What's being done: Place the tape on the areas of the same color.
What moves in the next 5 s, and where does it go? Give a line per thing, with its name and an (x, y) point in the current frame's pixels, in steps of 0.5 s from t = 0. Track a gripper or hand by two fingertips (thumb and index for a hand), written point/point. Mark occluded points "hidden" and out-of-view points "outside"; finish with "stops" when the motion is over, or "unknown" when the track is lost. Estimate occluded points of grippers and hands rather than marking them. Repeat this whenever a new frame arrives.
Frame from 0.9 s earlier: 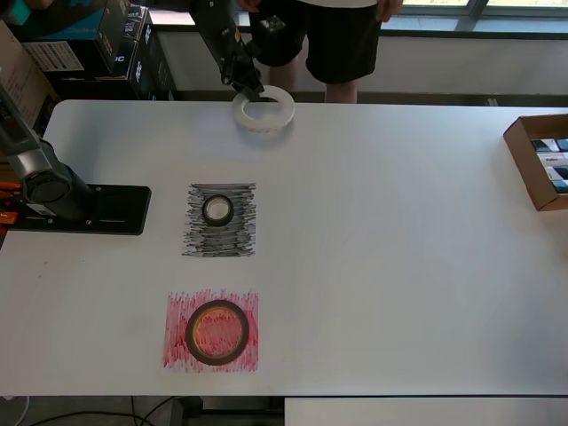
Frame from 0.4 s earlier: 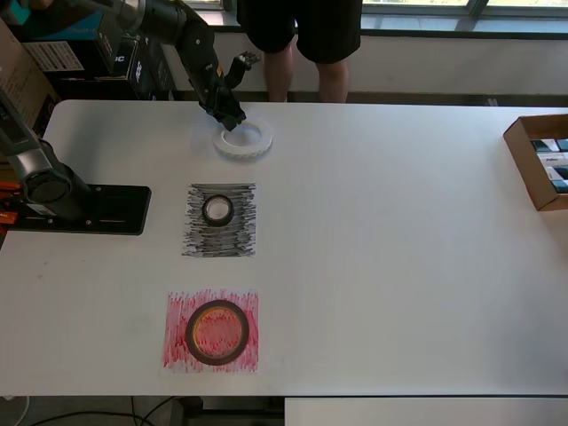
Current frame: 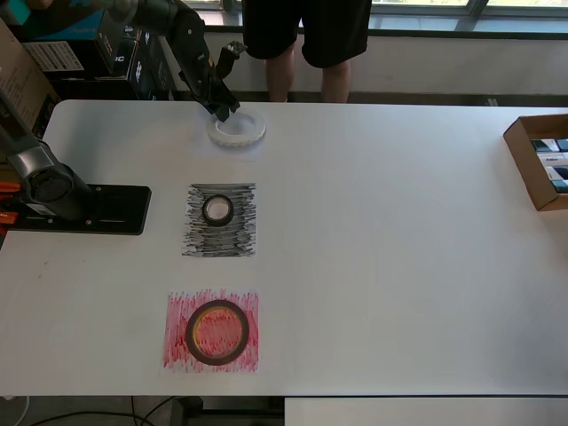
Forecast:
robot's right gripper: (218, 112)/(224, 115) (213, 113)/(218, 115) (211, 111)/(217, 114) (207, 115)/(213, 117) (207, 115)/(213, 117) (205, 114)/(215, 118) (216, 90)/(227, 94) (237, 57)/(244, 62) (195, 78)/(195, 78) (140, 106)/(140, 106) (128, 117)/(128, 117)

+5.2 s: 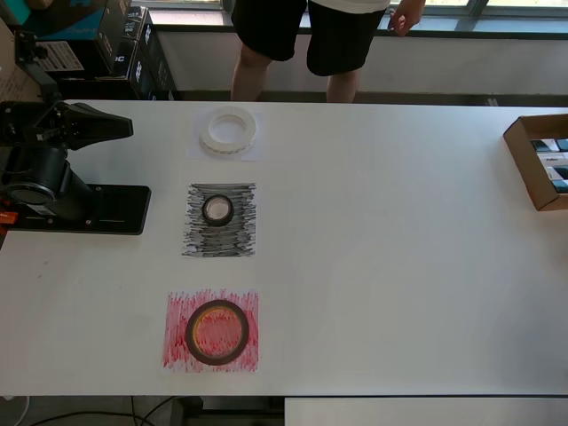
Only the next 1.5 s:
human hand on the right: (390, 28)/(399, 35) (326, 4)/(330, 10) outside outside
robot's right gripper: (130, 127)/(130, 127) (143, 129)/(142, 130) (150, 141)/(150, 141) (150, 141)/(150, 141)

